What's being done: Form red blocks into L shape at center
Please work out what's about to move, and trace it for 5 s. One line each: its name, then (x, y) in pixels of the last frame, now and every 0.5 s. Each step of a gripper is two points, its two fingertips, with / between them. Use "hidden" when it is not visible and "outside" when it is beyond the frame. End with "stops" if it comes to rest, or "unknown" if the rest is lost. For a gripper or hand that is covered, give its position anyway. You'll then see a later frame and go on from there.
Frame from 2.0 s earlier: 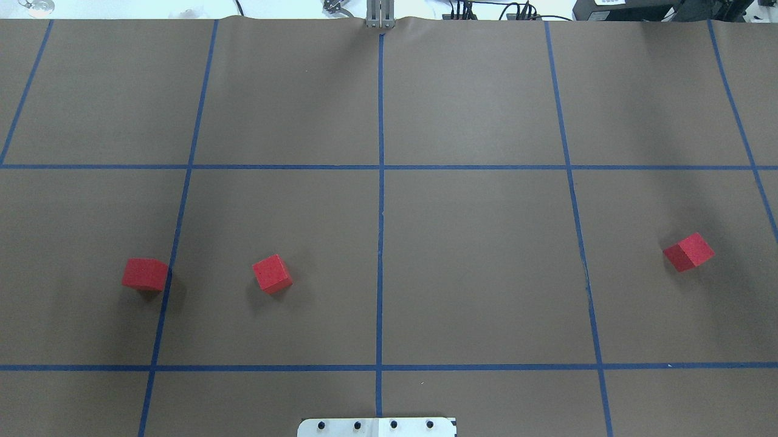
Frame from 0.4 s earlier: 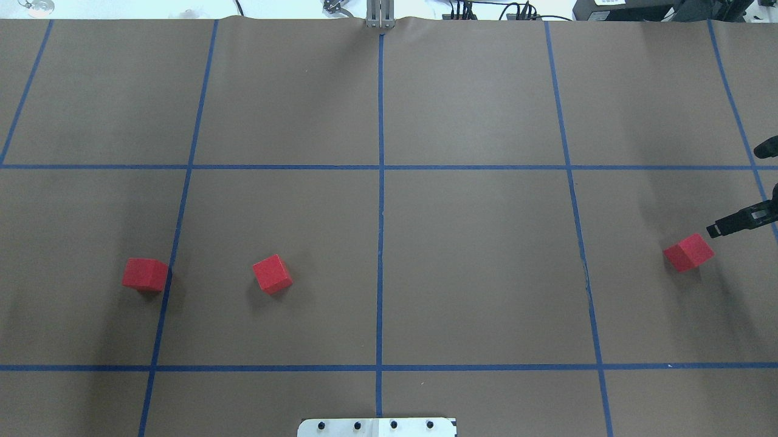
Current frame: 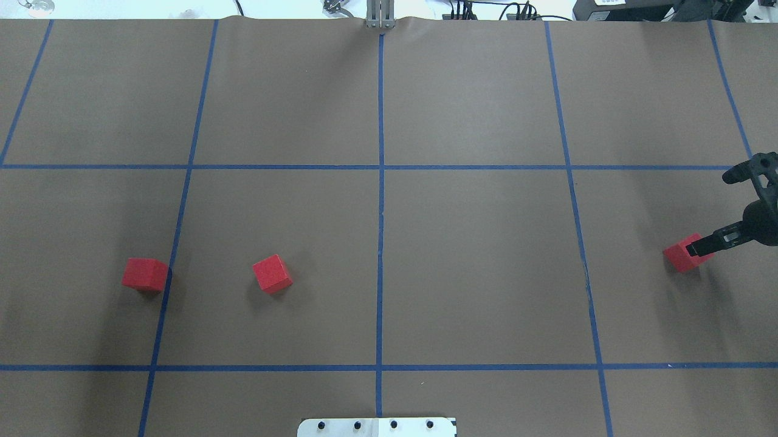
red cube: (688, 252) (687, 253) (681, 253) (621, 220) (471, 220) (383, 238) (376, 253) (377, 259) stops
robot's right gripper: (691, 251)/(728, 236) (679, 259)/(715, 243) (674, 258)/(696, 247) (613, 222)/(635, 216) (453, 215)/(479, 215) (369, 232)/(396, 236) (364, 248)/(390, 252) (365, 254)/(391, 257) (369, 258)/(395, 260) (366, 258)/(393, 261) (363, 261)/(410, 264)

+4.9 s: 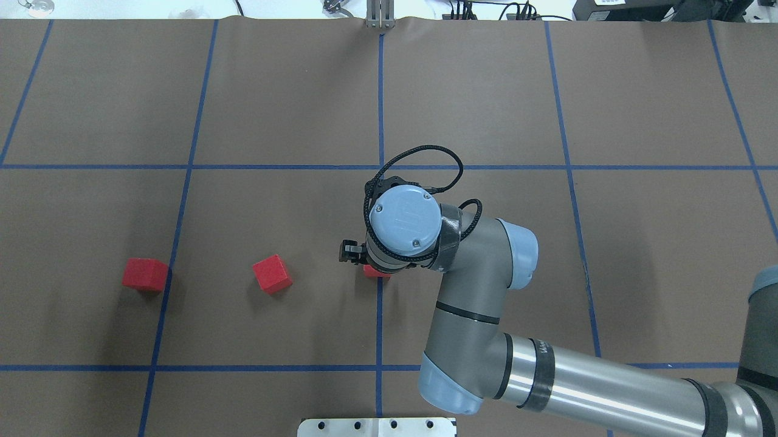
red cube: (272, 273) (272, 273) (272, 273) (272, 273) (272, 273) (271, 275) (278, 272) (315, 241) (348, 216) (368, 216) (378, 220)
robot's left gripper: outside (49, 201)/(88, 177) (154, 238)/(195, 212) (234, 275)/(276, 247) (249, 286)/(292, 262) (250, 285)/(289, 264) (267, 278)/(291, 266) (306, 238)/(332, 233) (345, 212)/(370, 212) (366, 211)/(391, 212) (369, 220)/(394, 221)
robot's right gripper: (360, 259)/(406, 262) (388, 244)/(438, 247) (440, 202)/(490, 203) (474, 188)/(523, 184) (479, 189)/(527, 186) stops

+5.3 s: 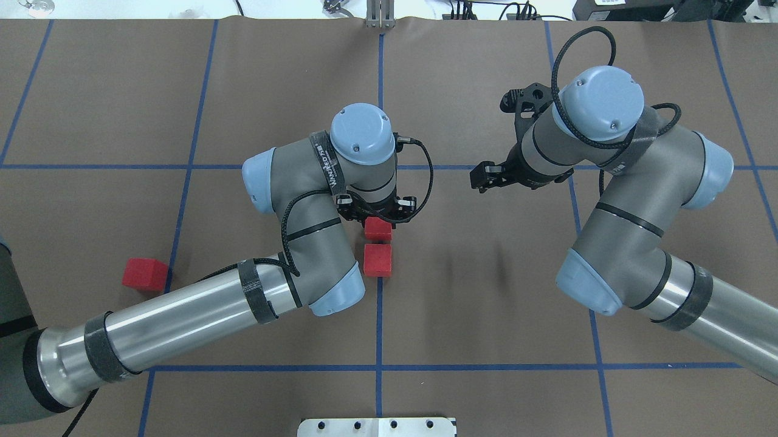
red cube: (378, 226) (378, 231) (378, 232) (377, 235) (377, 238) stops
robot's left gripper: (368, 224)/(394, 225) (367, 229)/(393, 230) (368, 233)/(393, 234) (366, 238)/(391, 239) (367, 240)/(392, 242) (368, 244)/(393, 245) (368, 244)/(394, 245) (350, 240)/(392, 243) (251, 261)/(298, 265) (138, 271)/(186, 276) (112, 273)/(159, 281)

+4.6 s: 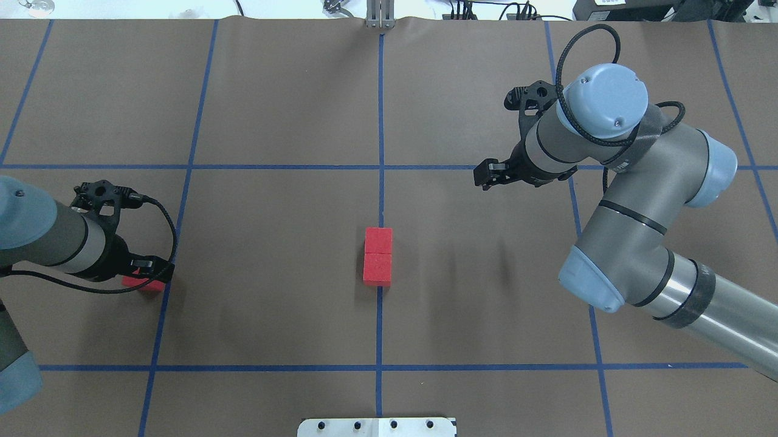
red cube: (145, 274) (145, 274) (145, 274) (147, 275) (167, 261) (205, 236) (265, 217) (311, 219) (333, 230) (341, 234) (348, 238)
robot's left gripper: (123, 272)/(172, 278) (113, 273)/(160, 281) (119, 272)/(165, 281) (129, 271)/(171, 279) (148, 267)/(175, 272) (193, 239)/(222, 231) (264, 221)/(281, 200) (307, 237)/(315, 213) (339, 243)/(344, 219) (345, 247)/(350, 223) (346, 252)/(351, 228)

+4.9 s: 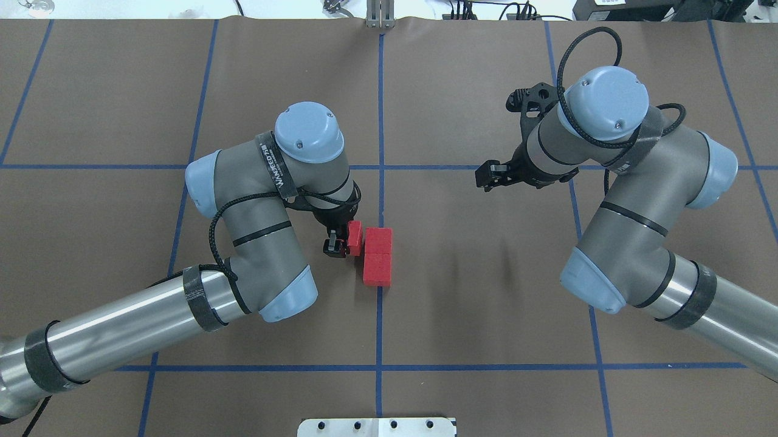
robot's left gripper: (346, 252)/(351, 228) (347, 253)/(351, 229) (351, 256)/(355, 232) (354, 258)/(357, 233) (353, 263)/(358, 229) (348, 265)/(356, 222) (268, 290)/(288, 246) (165, 287)/(200, 249) (37, 253)/(83, 228) outside outside
robot's right gripper: (488, 187)/(535, 184) (490, 188)/(537, 185) (491, 188)/(538, 185) (492, 189)/(539, 186) (493, 189)/(540, 186) (494, 190)/(541, 187) (498, 190)/(545, 187) (533, 185)/(579, 184) (632, 171)/(677, 170) (742, 163)/outside (767, 159)/outside

